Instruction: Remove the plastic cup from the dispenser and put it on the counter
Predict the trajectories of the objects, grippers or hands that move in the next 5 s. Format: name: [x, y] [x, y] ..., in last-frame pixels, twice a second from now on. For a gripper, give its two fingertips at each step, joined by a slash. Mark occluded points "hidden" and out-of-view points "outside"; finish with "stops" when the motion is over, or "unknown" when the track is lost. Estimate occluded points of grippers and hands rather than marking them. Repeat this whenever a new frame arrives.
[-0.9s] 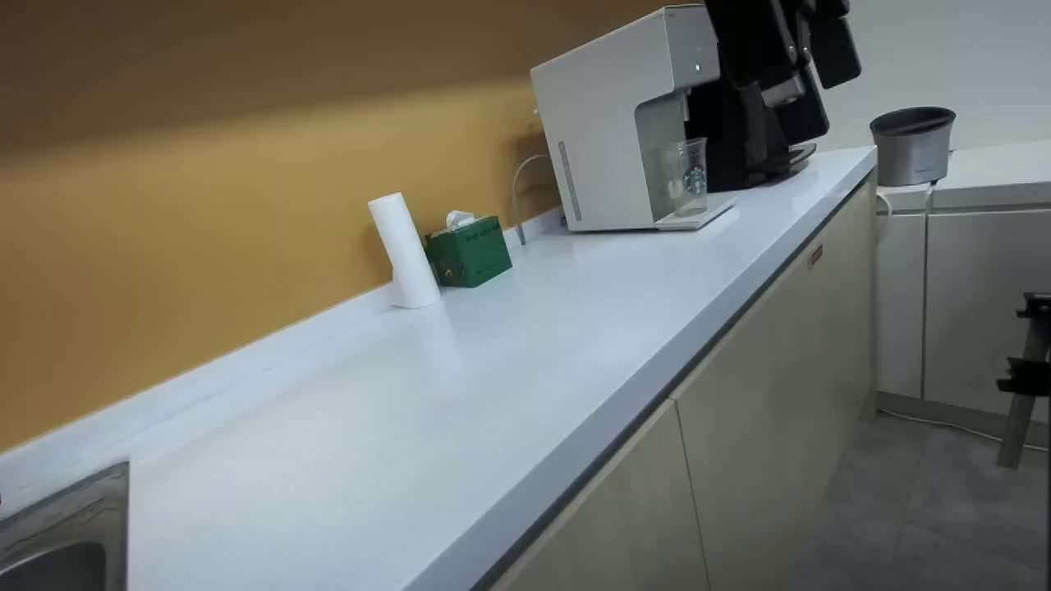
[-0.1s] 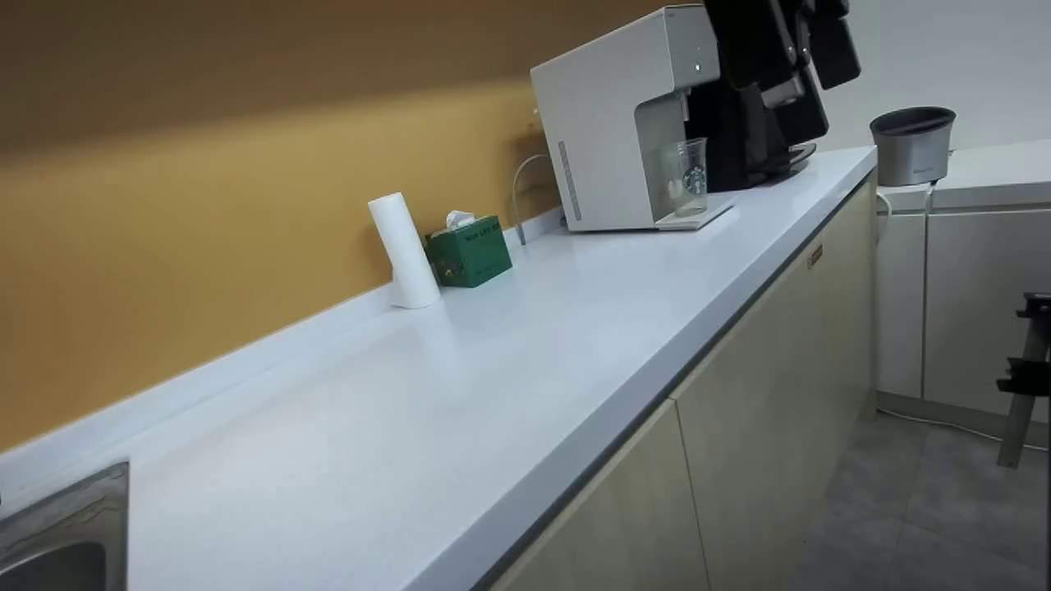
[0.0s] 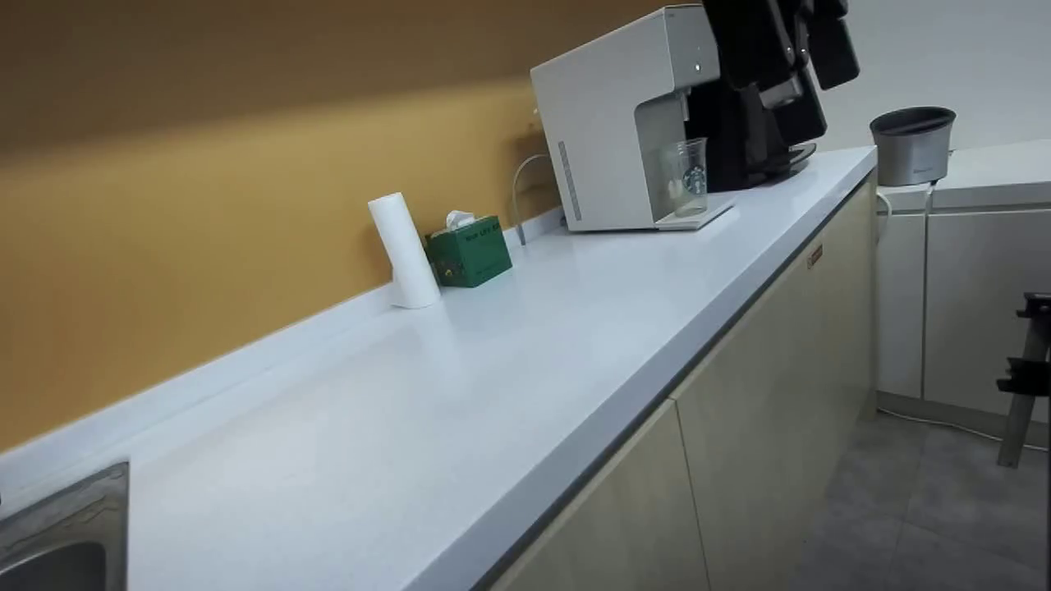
black robot gripper: [801, 135]/[839, 79] [737, 118]/[790, 73] [730, 70]/[773, 67] [737, 63]/[774, 59] [721, 85]/[753, 81] [698, 113]/[724, 107] [698, 114]/[724, 109] [696, 119]/[721, 114] [683, 138]/[705, 132] [668, 148]/[694, 139] [656, 159]/[686, 147]

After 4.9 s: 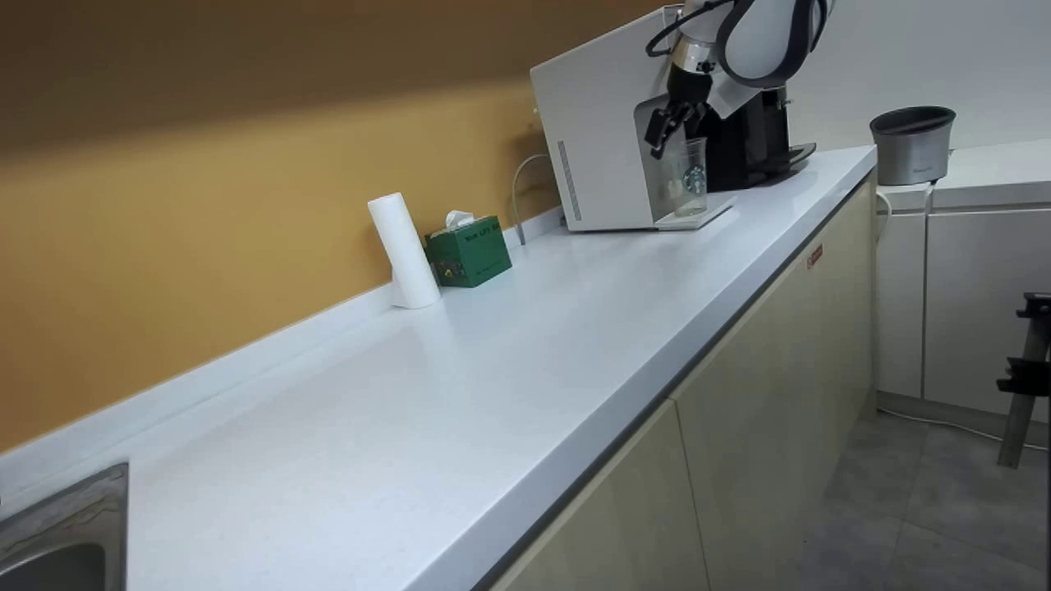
clear plastic cup: [685, 177] [685, 177] [685, 177] [691, 174] [696, 171] [724, 154] [754, 156] [758, 170] [751, 179] stops
black robot gripper: [657, 158]/[686, 146] [654, 166]/[683, 153] [654, 171]/[681, 156] [663, 162]/[683, 152] [673, 153]/[685, 148] [699, 138]/[711, 133] [724, 140]/[736, 135] [729, 150]/[741, 145] [728, 146]/[744, 140] [734, 121]/[759, 113] [741, 97]/[774, 86]

